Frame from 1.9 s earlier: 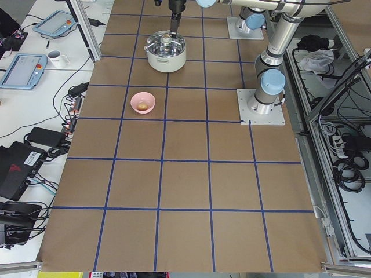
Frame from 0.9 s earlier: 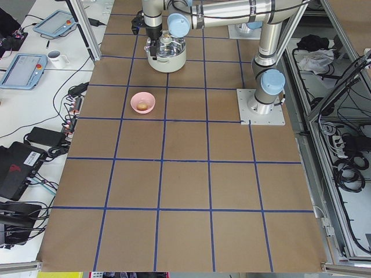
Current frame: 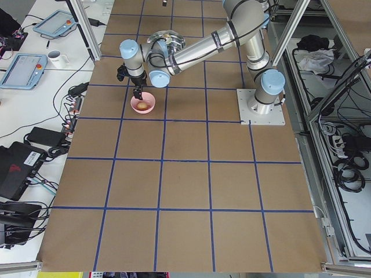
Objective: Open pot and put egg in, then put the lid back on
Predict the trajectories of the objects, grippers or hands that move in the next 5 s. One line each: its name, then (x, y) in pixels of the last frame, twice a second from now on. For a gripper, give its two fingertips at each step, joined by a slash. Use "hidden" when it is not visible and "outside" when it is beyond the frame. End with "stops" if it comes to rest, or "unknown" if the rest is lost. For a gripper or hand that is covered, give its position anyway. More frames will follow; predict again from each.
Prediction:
glass pot lid: (166, 43) (166, 43) (166, 43) (166, 43) (165, 40) (165, 32) (164, 25) hidden hidden hidden hidden
robot's left gripper: (142, 99)/(145, 87) (139, 108)/(144, 96) (142, 110)/(146, 98) (145, 112)/(149, 100) (146, 111)/(148, 102) (146, 108)/(147, 105) (143, 108)/(145, 102) (139, 110)/(143, 99) (139, 109)/(142, 100) (140, 111)/(143, 102) (142, 109)/(144, 103)
robot's right gripper: (164, 6)/outside (162, 28)/(165, 20) (162, 38)/(166, 30) (162, 40)/(166, 32) (164, 42)/(166, 35) (163, 40)/(165, 36) (163, 29)/(164, 24) outside outside stops

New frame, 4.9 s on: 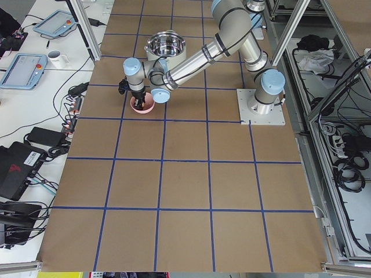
brown egg: (141, 105) (144, 86) (147, 67) (154, 52) (162, 45) (164, 51) stops
robot's left gripper: (141, 109)/(143, 103) (143, 103)/(145, 97) (149, 82)/(150, 76) (157, 52)/(157, 46) (164, 48)/(165, 43) (166, 54)/(167, 49) (166, 55)/(167, 50) (166, 47)/(167, 37) (170, 33)/(171, 23) (174, 25)/(174, 13) (173, 22)/(175, 11)
robot's right gripper: outside outside outside outside outside outside outside outside outside outside (162, 19)/(164, 15)

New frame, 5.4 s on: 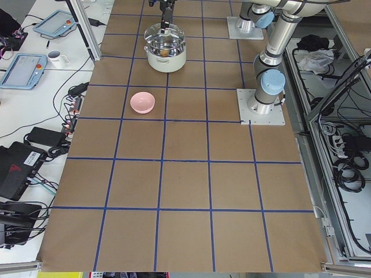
glass pot lid: (164, 36) (164, 42) stops
robot's left gripper: (167, 27)/(169, 15) (171, 30)/(174, 18) (173, 33)/(175, 22) (173, 38)/(175, 26) stops

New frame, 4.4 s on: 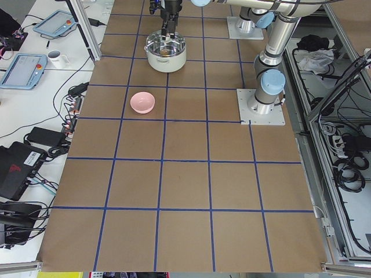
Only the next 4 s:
robot's right gripper: (164, 40)/(165, 36) (164, 40)/(165, 35) (161, 34)/(163, 29) (166, 8)/(166, 2) outside outside outside outside outside

